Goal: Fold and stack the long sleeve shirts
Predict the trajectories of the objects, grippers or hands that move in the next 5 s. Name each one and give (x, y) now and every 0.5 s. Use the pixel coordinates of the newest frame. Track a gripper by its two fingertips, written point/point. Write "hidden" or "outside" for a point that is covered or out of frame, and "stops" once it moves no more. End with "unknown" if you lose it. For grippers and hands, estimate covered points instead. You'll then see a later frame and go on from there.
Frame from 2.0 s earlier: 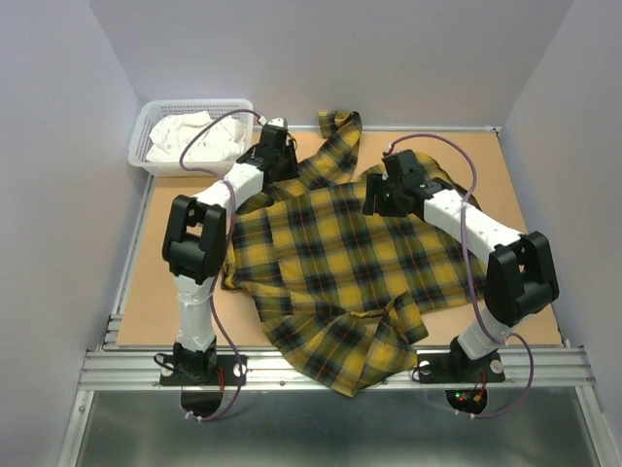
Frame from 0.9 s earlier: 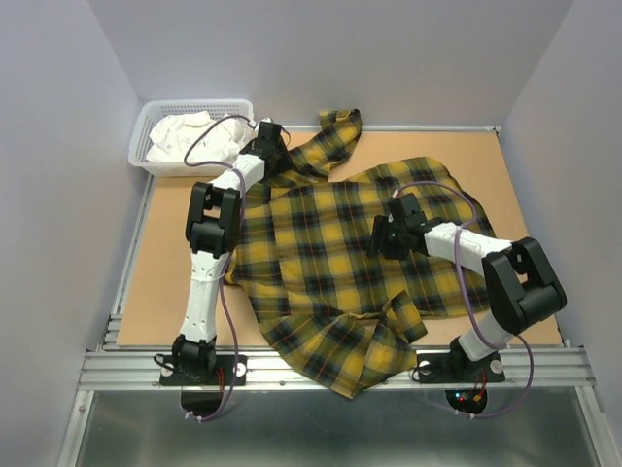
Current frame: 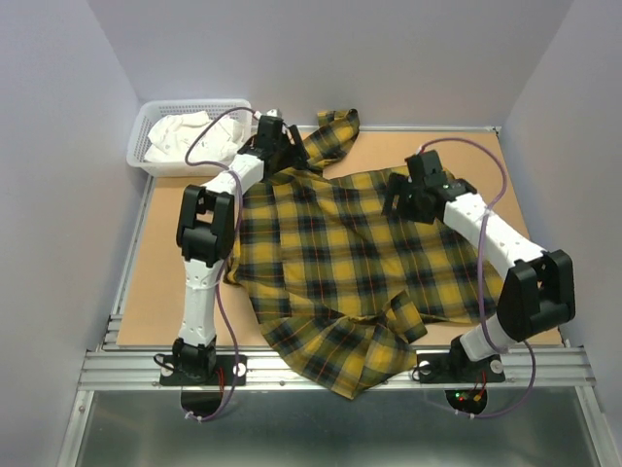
robot's left gripper: (288, 164)/(309, 155) (272, 198)/(292, 194) (261, 235)/(273, 233) (257, 240)/(269, 238) (253, 219)/(278, 214) (274, 191)/(281, 190) (273, 183)/(280, 181) (269, 184)/(290, 179) (264, 231)/(288, 227) (260, 247)/(283, 243) (257, 239)/(280, 235)
robot's right gripper: (386, 211)/(414, 217) (415, 161)/(425, 165) (403, 168)/(411, 171) (434, 160)/(441, 166) (435, 157)/(450, 165) (401, 195)/(418, 200) (404, 229)/(422, 235) (408, 228)/(435, 237) (412, 205)/(437, 213) (402, 193)/(426, 199) (400, 181)/(424, 186)

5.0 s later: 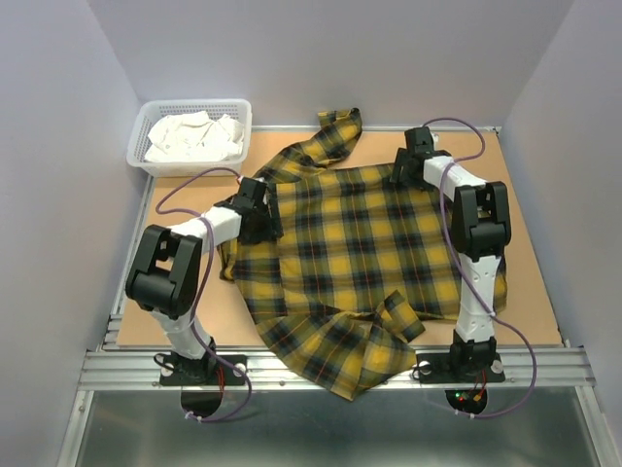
yellow plaid shirt: (354, 256) (358, 248) (362, 242) (362, 242) (361, 241) (360, 236) stops
robot's left gripper: (257, 239)/(280, 235) (267, 211)/(290, 208) (247, 216)/(273, 210) (241, 265)/(259, 258) (244, 256)/(256, 250) (235, 263)/(256, 252) (245, 279)/(264, 270) (259, 280)/(259, 280) (256, 276)/(257, 275) stops
robot's right gripper: (400, 181)/(424, 186) (421, 173)/(446, 181) (430, 174)/(456, 185) (430, 236)/(451, 247) (424, 234)/(444, 246) (431, 214)/(457, 232) (451, 229)/(478, 250) (461, 245)/(488, 268) (458, 271)/(482, 294) (455, 285)/(469, 303) (463, 290)/(465, 293)

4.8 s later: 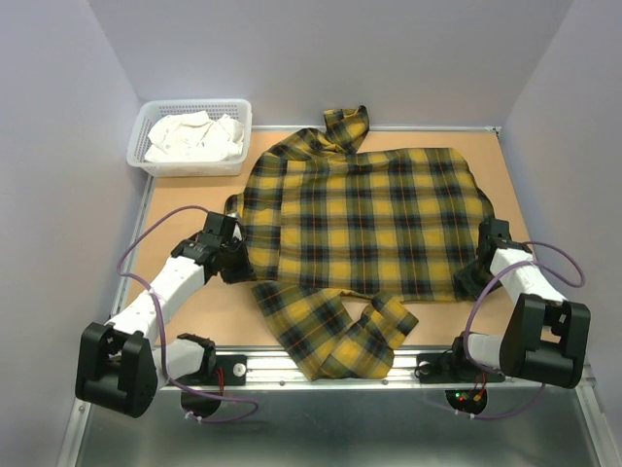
yellow plaid shirt: (358, 234) (357, 233) (357, 225) (357, 217) (355, 215) (354, 214) (352, 214) stops
robot's left gripper: (253, 277)/(254, 277) (250, 274)/(251, 273) (248, 255)/(249, 254) (250, 241)/(251, 240) (248, 240)/(249, 240) (243, 239)/(243, 238) (242, 235)/(243, 234) (239, 235)/(240, 234) (234, 234)/(242, 230) (215, 217)/(242, 203) (215, 238)/(232, 228)
robot's right gripper: (460, 288)/(467, 298) (468, 288)/(468, 288) (481, 252)/(481, 252) (472, 223)/(472, 223) (458, 219)/(458, 220) (448, 212)/(460, 220) (447, 207)/(460, 219) (445, 246)/(453, 255) (457, 243)/(466, 254) (394, 243)/(411, 246) (366, 284)/(384, 280)

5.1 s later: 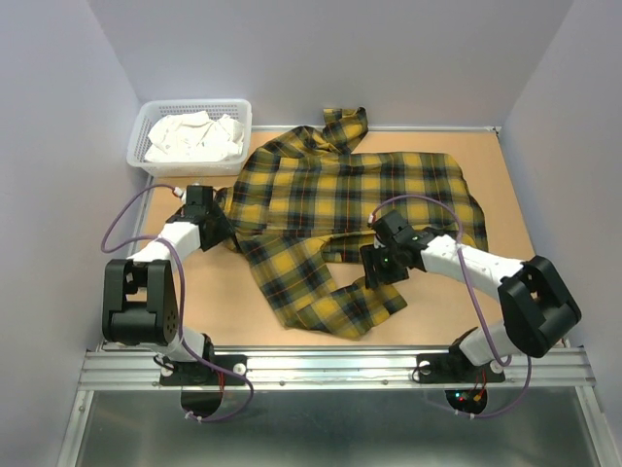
yellow plaid shirt: (349, 215) (346, 216) (346, 216) (345, 213) (345, 203) stops
robot's left gripper: (214, 242)/(229, 233) (213, 249)/(220, 243) (212, 250)/(220, 244) (212, 250)/(220, 245) (214, 250)/(221, 245) (216, 251)/(224, 246) (209, 258)/(224, 248) (212, 251)/(229, 240) (220, 254)/(227, 249) (216, 257)/(220, 255) (246, 242)/(259, 237)
robot's right gripper: (365, 286)/(383, 282) (368, 291)/(387, 287) (366, 296)/(388, 290) (360, 246)/(361, 246) (349, 123)/(349, 123) (337, 90)/(340, 89) (341, 119)/(372, 110) (423, 190)/(446, 196) (444, 244)/(454, 252) (457, 243)/(466, 254) (405, 216)/(419, 225)

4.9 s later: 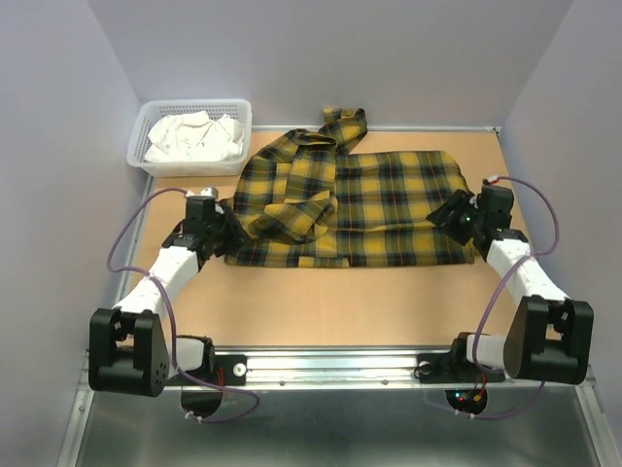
robot's left gripper: (234, 244)/(248, 237) (255, 245)/(263, 241) (243, 253)/(248, 249) (235, 255)/(240, 251) (214, 220)/(240, 205) (234, 226)/(260, 213) (231, 257)/(256, 242) (228, 249)/(253, 234) (232, 250)/(245, 242) (235, 255)/(247, 248) (230, 260)/(242, 253)
robot's right gripper: (426, 216)/(440, 227) (340, 249)/(351, 252) (365, 253)/(375, 259) (437, 237)/(446, 251) (416, 212)/(435, 222) (370, 220)/(390, 223) (391, 216)/(412, 222) (406, 191)/(427, 197) (413, 219)/(416, 220) (413, 231)/(415, 232) (413, 224)/(419, 226)

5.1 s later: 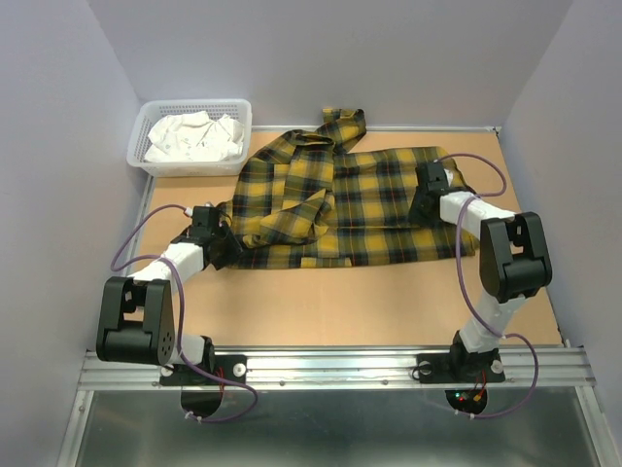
robot's left gripper: (230, 260)/(242, 253) (230, 260)/(242, 253) (231, 260)/(243, 253) (231, 260)/(243, 253) (230, 260)/(242, 253) (224, 264)/(236, 256) (210, 226)/(237, 211) (263, 160)/(287, 157) (285, 150)/(297, 143) (298, 152)/(305, 145) (306, 143)/(306, 143)
robot's right gripper: (414, 219)/(423, 222) (413, 214)/(425, 218) (408, 236)/(420, 240) (408, 220)/(419, 223) (410, 218)/(422, 222) (433, 241)/(445, 246) (419, 207)/(445, 216) (408, 198)/(434, 204) (407, 207)/(433, 212) stops

